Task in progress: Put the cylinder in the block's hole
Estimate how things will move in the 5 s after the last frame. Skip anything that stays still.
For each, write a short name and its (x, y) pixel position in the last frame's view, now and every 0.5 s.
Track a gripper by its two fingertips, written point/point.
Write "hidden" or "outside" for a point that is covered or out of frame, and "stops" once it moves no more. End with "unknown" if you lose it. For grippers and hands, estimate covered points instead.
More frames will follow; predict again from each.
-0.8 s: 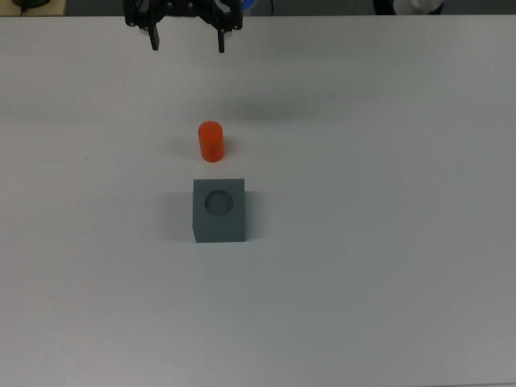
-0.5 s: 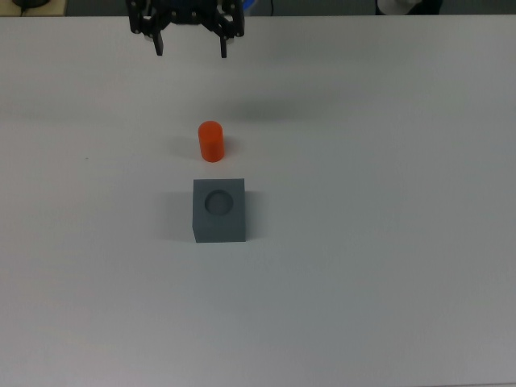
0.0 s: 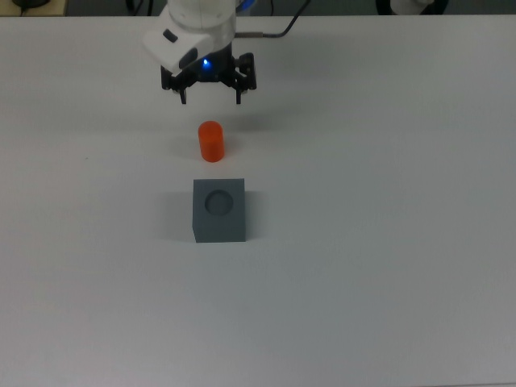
orange cylinder: (211, 141) (211, 141) (211, 142) (202, 132) (198, 150) (207, 178) (218, 187) (222, 187) (219, 187) (219, 193) (225, 205)
gripper: (190, 101)/(240, 100) (191, 125)/(238, 124) (200, 134)/(232, 134) (198, 127)/(223, 128) (184, 130)/(214, 131) (191, 176)/(220, 177) (209, 178)/(238, 177) (210, 178)/(238, 178) (208, 178)/(236, 178) (204, 178)/(233, 178) (191, 174)/(244, 174)

